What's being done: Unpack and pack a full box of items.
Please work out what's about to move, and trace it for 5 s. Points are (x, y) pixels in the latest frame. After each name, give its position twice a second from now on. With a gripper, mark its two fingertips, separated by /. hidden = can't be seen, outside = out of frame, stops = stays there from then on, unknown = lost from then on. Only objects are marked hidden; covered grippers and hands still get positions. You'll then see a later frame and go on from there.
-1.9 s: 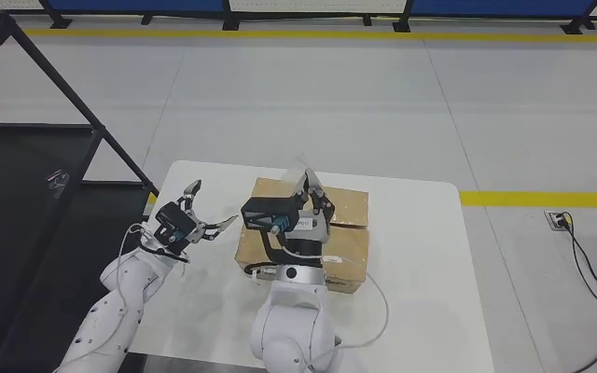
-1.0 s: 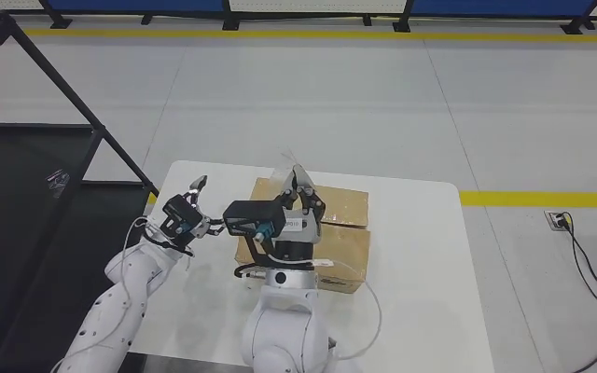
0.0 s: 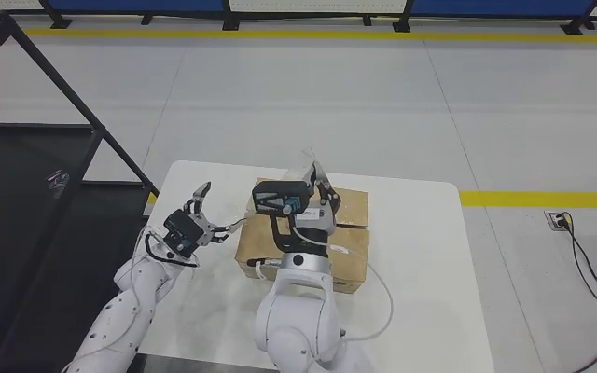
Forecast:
clear tape strip: (290, 182) (287, 179) (286, 177) (295, 184) (308, 191) (315, 200) (320, 208) (323, 214) (322, 216) (323, 219) (323, 221)
robot's left gripper: (202, 179)/(247, 220) (212, 186)/(251, 227) (206, 181)/(247, 225) (196, 171)/(242, 210) (211, 170)/(254, 208) (222, 172)/(261, 210) (232, 174)/(268, 213) (246, 174)/(278, 216) (268, 176)/(297, 220) (279, 179)/(305, 222) (279, 179)/(304, 223)
robot's right gripper: (316, 164)/(317, 163) (310, 159)/(311, 159) (309, 155)/(310, 155) (322, 162)/(323, 162) (337, 177)/(337, 177) (349, 190)/(350, 190) (359, 200)/(360, 200) (365, 209)/(366, 209) (367, 211)/(368, 211) (365, 213)/(375, 215) (369, 210)/(391, 215)

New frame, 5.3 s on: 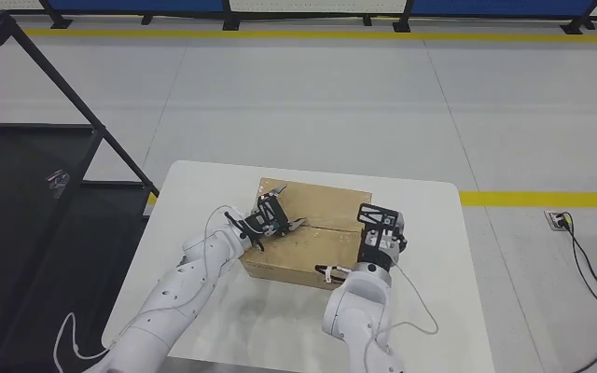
clear tape strip: (323, 223) (317, 225) (315, 225) (313, 224) stops
robot's left gripper: (280, 180)/(305, 223) (282, 180)/(307, 224) (282, 177)/(308, 220) (261, 168)/(295, 210) (223, 172)/(263, 209) (215, 175)/(257, 213) (215, 178)/(257, 216) (215, 179)/(257, 217) (197, 177)/(246, 212) (189, 176)/(242, 203) (204, 182)/(252, 208)
robot's right gripper: (379, 212)/(399, 217) (391, 203)/(419, 213) (318, 211)/(371, 219) (306, 205)/(350, 212) (291, 205)/(319, 218) (307, 213)/(337, 226) (331, 207)/(363, 225) (348, 201)/(376, 222) (346, 206)/(372, 228) (371, 198)/(392, 219) (334, 215)/(357, 223)

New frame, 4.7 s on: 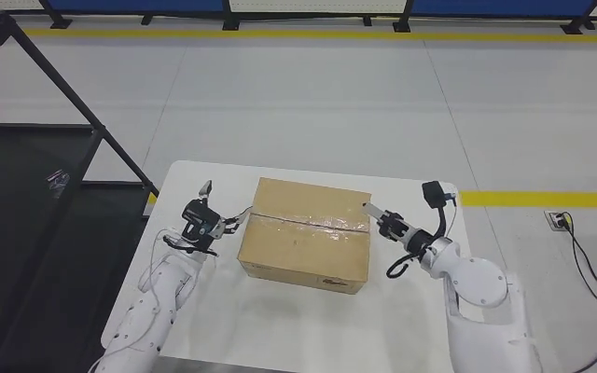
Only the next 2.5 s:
robot's left gripper: (204, 179)/(252, 208) (204, 183)/(253, 209) (191, 186)/(242, 209) (178, 190)/(231, 211) (155, 192)/(214, 214) unknown
robot's right gripper: (363, 204)/(385, 222) (303, 213)/(332, 222) (286, 207)/(314, 223) (264, 203)/(291, 220) (289, 193)/(309, 202) unknown

